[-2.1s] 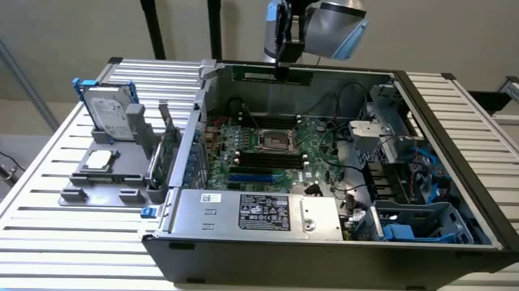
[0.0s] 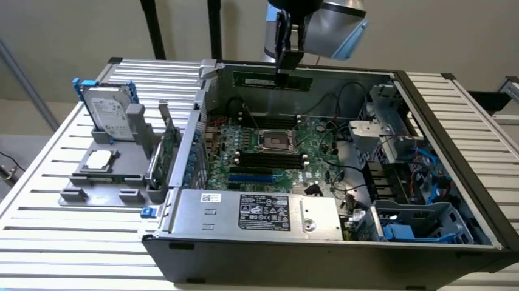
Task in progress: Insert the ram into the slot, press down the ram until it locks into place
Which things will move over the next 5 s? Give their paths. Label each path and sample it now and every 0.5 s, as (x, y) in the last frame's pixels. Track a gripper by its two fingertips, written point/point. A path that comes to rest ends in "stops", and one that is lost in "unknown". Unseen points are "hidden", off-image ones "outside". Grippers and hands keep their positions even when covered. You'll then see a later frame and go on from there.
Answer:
green RAM stick: (272, 82) (273, 86) (273, 91) (273, 95) (273, 99) (272, 103) (272, 107) (273, 112) (274, 116) (275, 120) (275, 125)
gripper: (284, 77)/(285, 78) (284, 81)/(284, 82) (284, 85)/(284, 86) (284, 90)/(284, 91) (283, 94)/(283, 95) (283, 97)/(283, 98) (282, 101)/(282, 102) (282, 105)/(282, 106) (283, 109)/(283, 110) (283, 113)/(284, 114) (283, 118)/(283, 119)

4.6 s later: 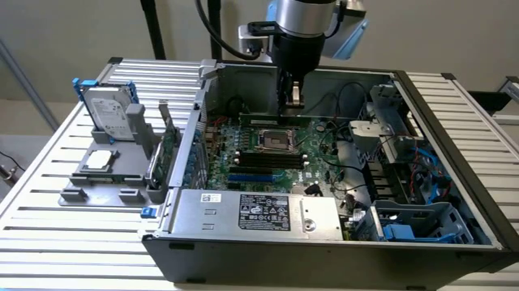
green RAM stick: (275, 121) (275, 126) (275, 130) (275, 132) (275, 135) (275, 138) (274, 140) (274, 143) (274, 145) stops
gripper: (283, 114)/(284, 115) (283, 118)/(283, 120) (283, 122)/(283, 123) (282, 125)/(283, 126) (282, 128)/(282, 129) (282, 131)/(282, 132) (281, 133)/(281, 134) (281, 135)/(281, 136) (280, 137)/(280, 138) (279, 139)/(279, 140) (278, 142)/(278, 143)

